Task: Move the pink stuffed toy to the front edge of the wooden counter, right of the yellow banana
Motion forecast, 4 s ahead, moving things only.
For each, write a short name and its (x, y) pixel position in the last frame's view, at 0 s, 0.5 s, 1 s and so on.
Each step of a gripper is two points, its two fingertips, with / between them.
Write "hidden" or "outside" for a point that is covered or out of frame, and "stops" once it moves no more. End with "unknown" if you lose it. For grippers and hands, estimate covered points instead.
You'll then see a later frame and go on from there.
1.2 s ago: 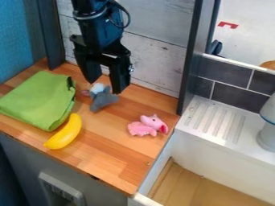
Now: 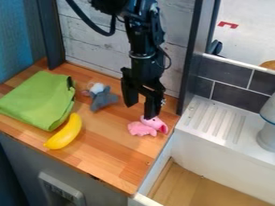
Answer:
pink stuffed toy: (147, 126) (148, 128) (148, 129) (151, 117) (148, 138) (131, 156) (116, 165) stops
black robot gripper: (131, 106)/(149, 118) (133, 119)/(148, 129) (135, 132)/(146, 141) (137, 122)/(148, 130) (133, 143)/(145, 152) (115, 162)/(127, 171) (99, 172)/(113, 180) (86, 146)/(107, 156) (66, 97)/(96, 111)

